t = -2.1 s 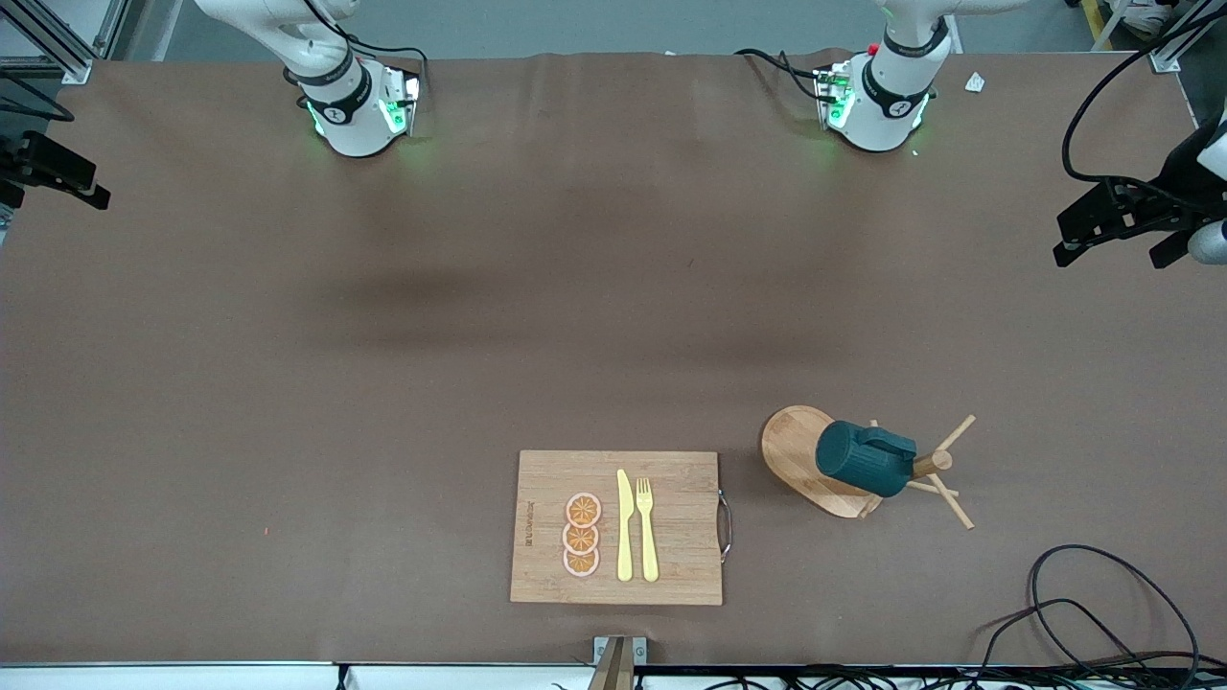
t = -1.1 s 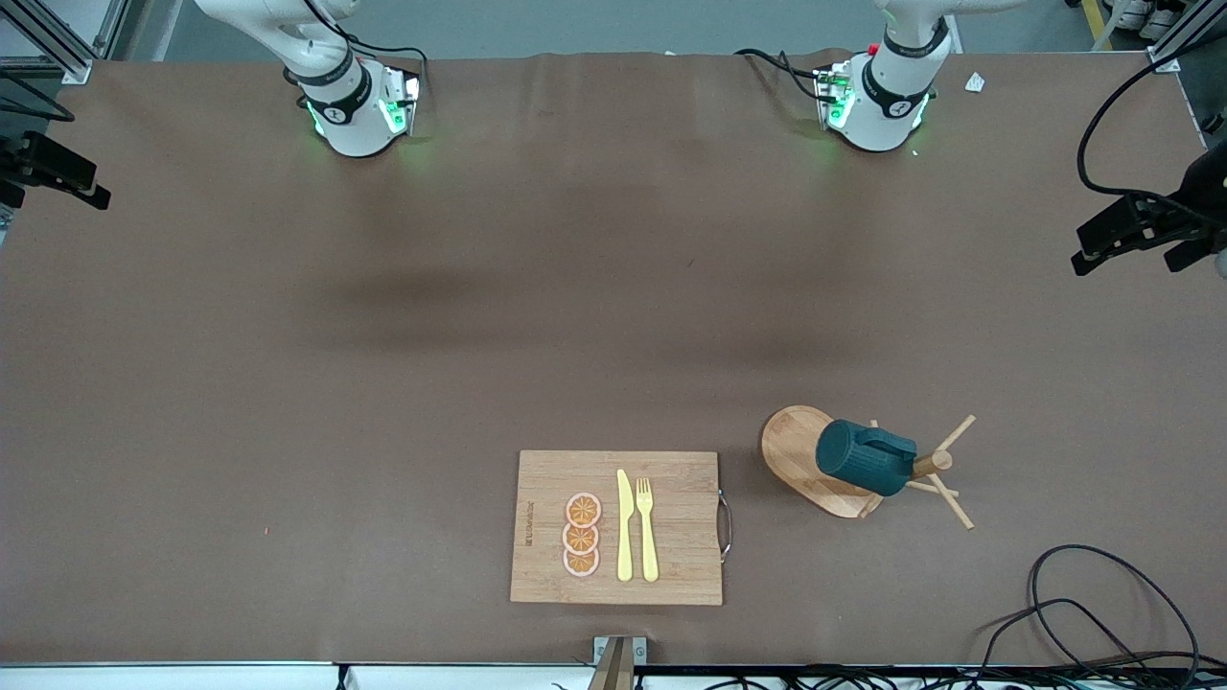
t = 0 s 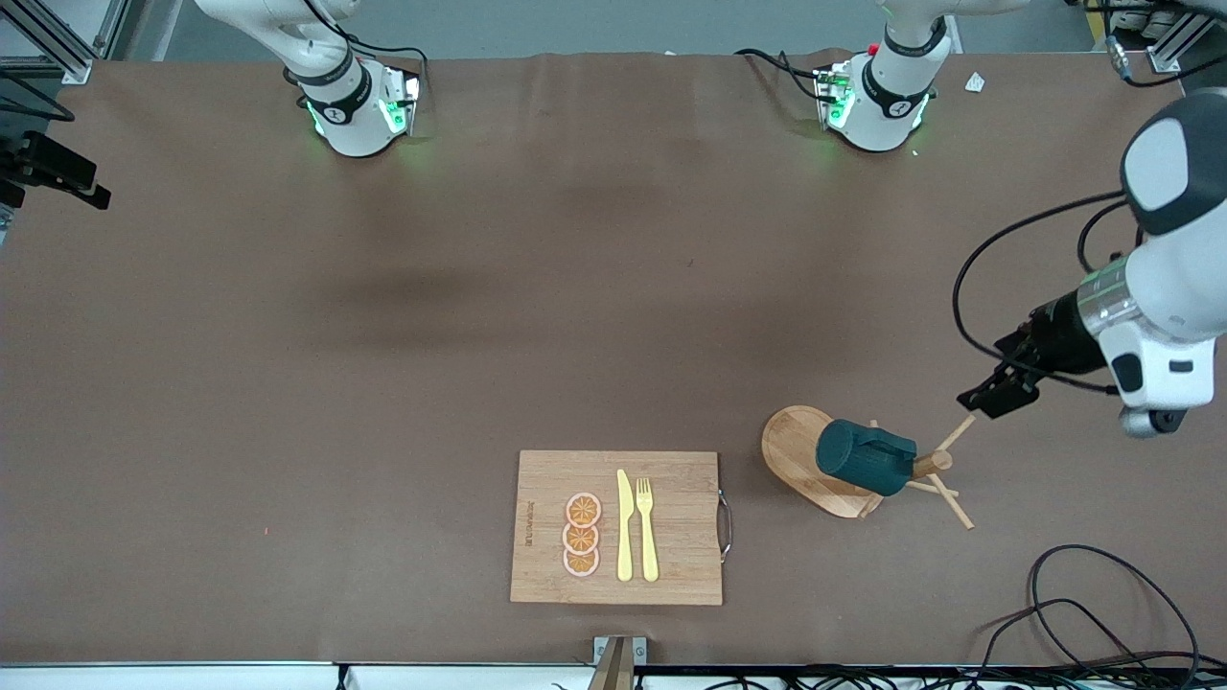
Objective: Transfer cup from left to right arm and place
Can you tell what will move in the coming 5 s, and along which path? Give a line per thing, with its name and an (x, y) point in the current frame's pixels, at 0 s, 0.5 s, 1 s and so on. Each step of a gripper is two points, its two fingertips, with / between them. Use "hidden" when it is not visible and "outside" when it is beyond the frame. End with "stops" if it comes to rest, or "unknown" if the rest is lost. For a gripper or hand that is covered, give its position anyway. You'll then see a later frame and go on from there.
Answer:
dark teal mug: (865, 456) (865, 456) (864, 457) (862, 460) (860, 462) (853, 460) (834, 440) (783, 408) (670, 353) (569, 314) (537, 315)
robot's left gripper: (965, 402)/(998, 352) (908, 456)/(932, 403) (884, 485)/(904, 432) (871, 495)/(889, 442) (862, 497)/(880, 445) (857, 497)/(874, 451) (841, 488)/(856, 440) (795, 443)/(815, 396) (661, 374)/(701, 341) (535, 315)/(591, 308) (479, 296)/(532, 301)

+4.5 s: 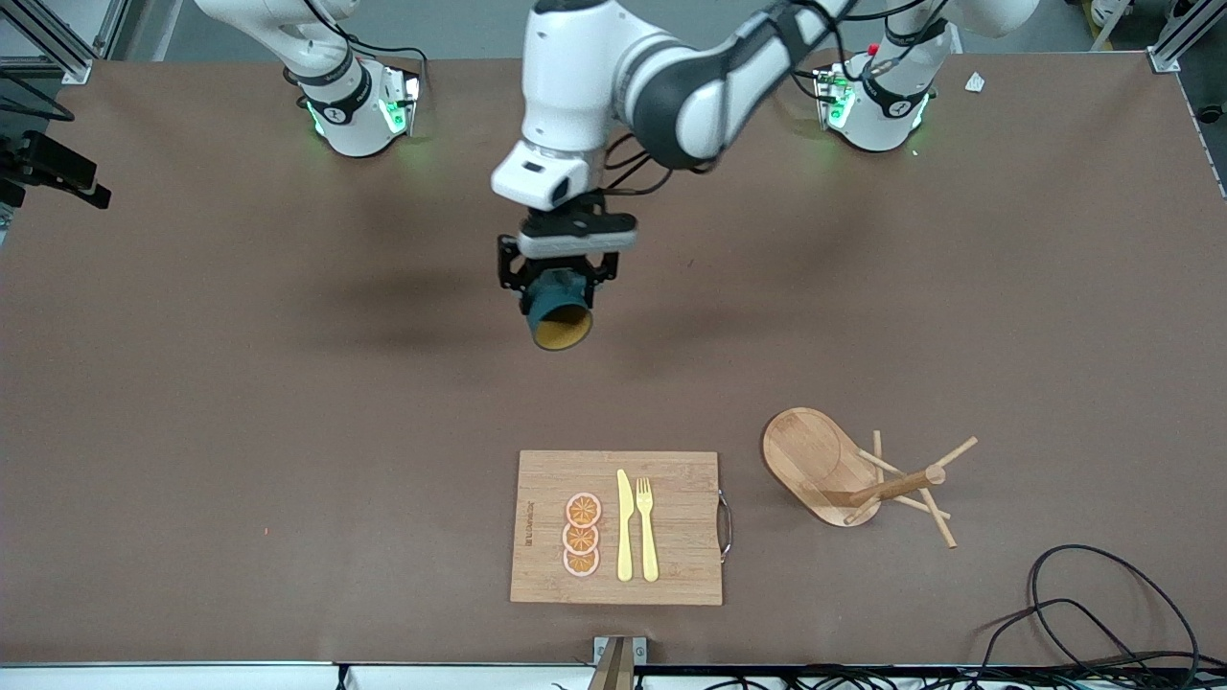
dark teal mug: (560, 310) (535, 315) (510, 319) (512, 320) (518, 320) stops
robot's left gripper: (527, 312)/(584, 306) (475, 296)/(528, 302) (482, 313)/(526, 321) (494, 322)/(536, 328) (499, 316)/(541, 323) (504, 316)/(545, 323) (495, 311)/(544, 319) (480, 294)/(530, 301) (476, 277)/(527, 282) (468, 265)/(524, 268) (531, 311)/(594, 323)
robot's right gripper: (24, 199)/(105, 201) (24, 199)/(105, 201) (24, 199)/(105, 201) (24, 199)/(105, 201) (24, 199)/(105, 201) (21, 199)/(102, 201) (44, 221)/(121, 223) (57, 251)/(131, 255) (86, 289)/(156, 294) (223, 313)/(283, 333) (341, 320)/(392, 347)

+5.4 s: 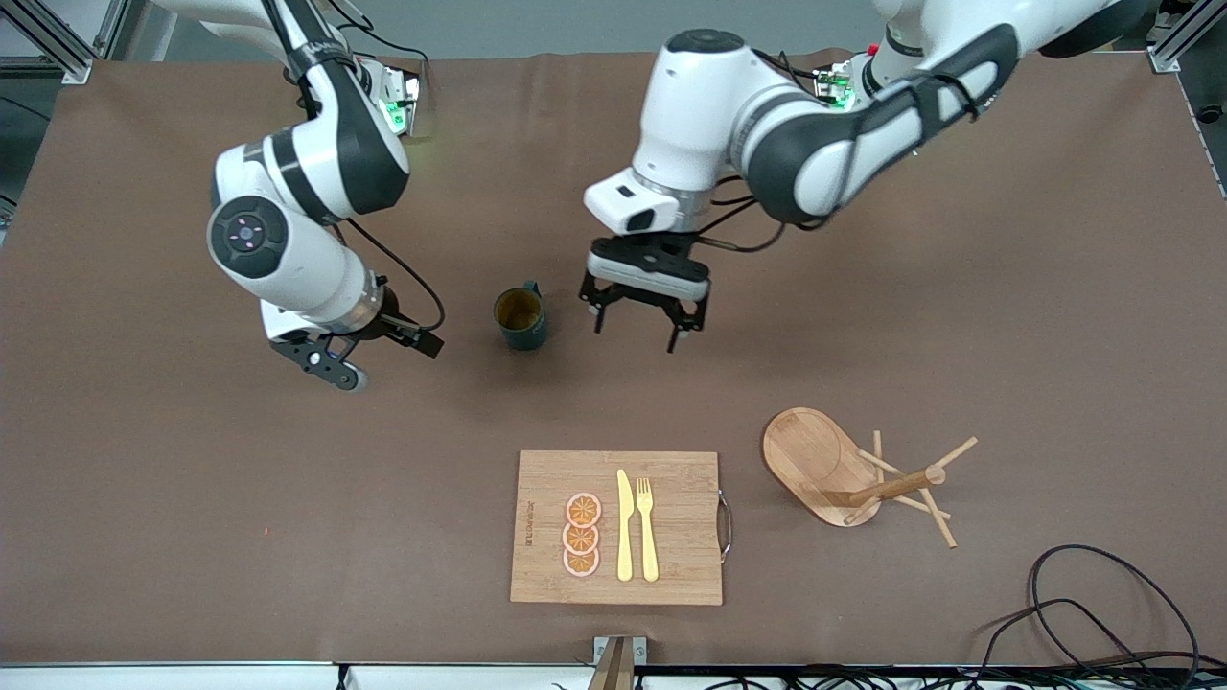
dark teal mug: (521, 316) (521, 316) (521, 316) (521, 316) (511, 318) (498, 320) (486, 323) (467, 326) (441, 330) (416, 334) (391, 338)
robot's left gripper: (600, 330)/(667, 348) (713, 356)/(784, 378) (822, 343)/(898, 371) (903, 325)/(983, 359) (938, 310)/(1018, 339) (939, 308)/(1018, 337) (939, 308)/(1018, 337) (937, 308)/(1015, 337) (933, 306)/(1011, 332) stops
robot's right gripper: (381, 321)/(431, 348) (453, 323)/(498, 351) (470, 310)/(513, 334) (475, 294)/(518, 316) (478, 292)/(518, 312) (496, 301)/(512, 309) (493, 311)/(495, 311) (426, 332)/(429, 331) (426, 332)/(429, 331) (397, 339)/(399, 338) (393, 341)/(395, 340)

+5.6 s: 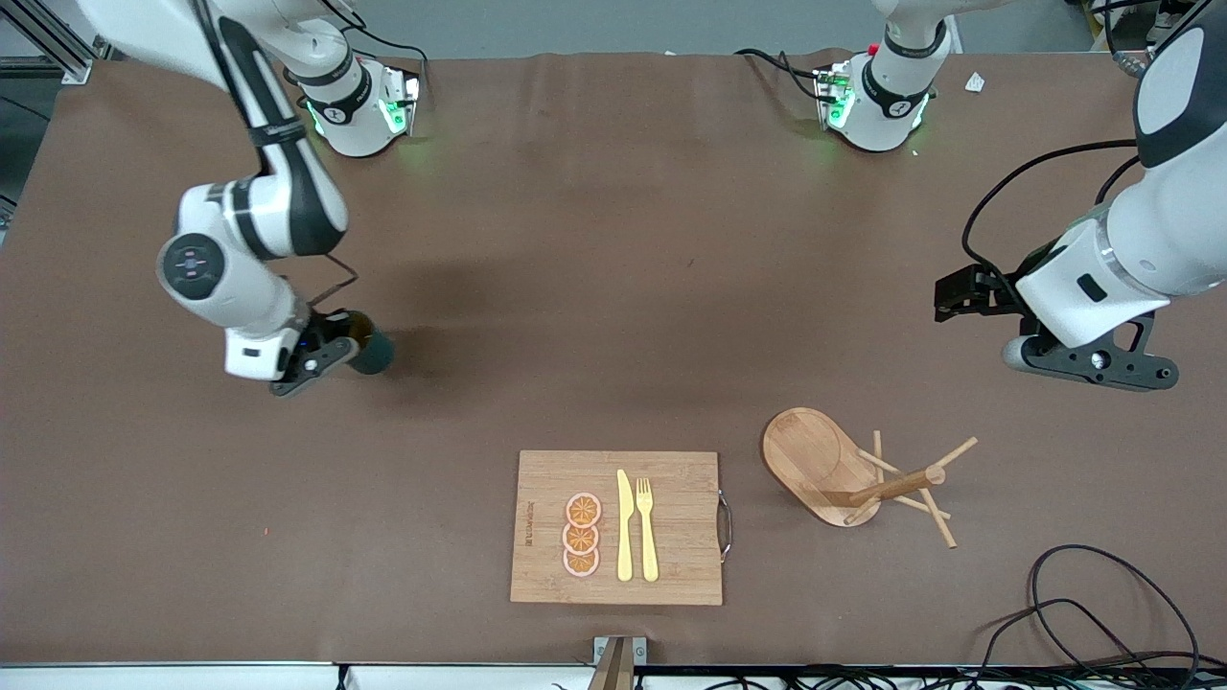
dark teal mug: (359, 343) (290, 355) (271, 360) stops
robot's left gripper: (931, 309)/(1008, 328) (931, 309)/(1008, 328) (939, 316)/(1016, 330) (988, 314)/(1071, 320) (1038, 280)/(1126, 283) (1042, 283)/(1131, 284) (1043, 279)/(1130, 279) (1045, 267)/(1132, 268) stops
robot's right gripper: (336, 354)/(338, 353) (263, 374)/(265, 372) (250, 379)/(251, 376) (251, 382)/(253, 379) (252, 383)/(254, 380) (247, 391)/(260, 370) (215, 365)/(262, 329) (164, 296)/(228, 284) (80, 272)/(157, 269) (30, 256)/(116, 256) (33, 246)/(115, 247)

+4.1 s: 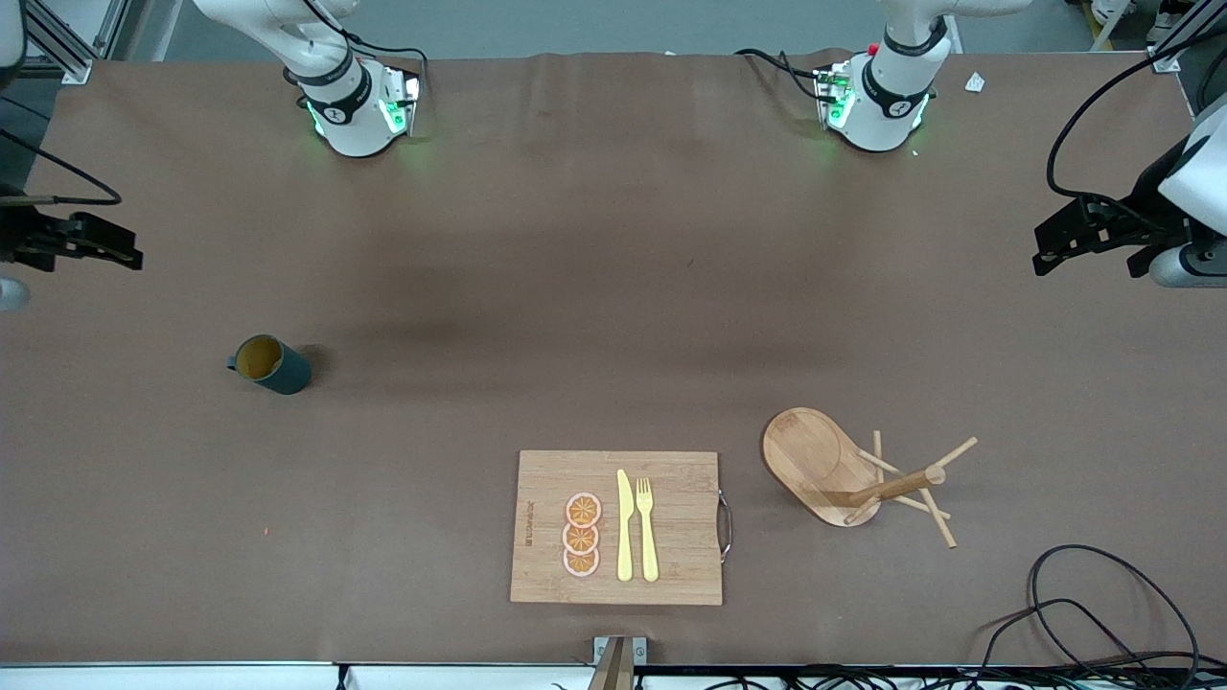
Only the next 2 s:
robot's right gripper: (56, 264)/(137, 262) (30, 256)/(116, 257) (37, 246)/(118, 247) (17, 225)/(98, 227) (29, 198)/(114, 195)

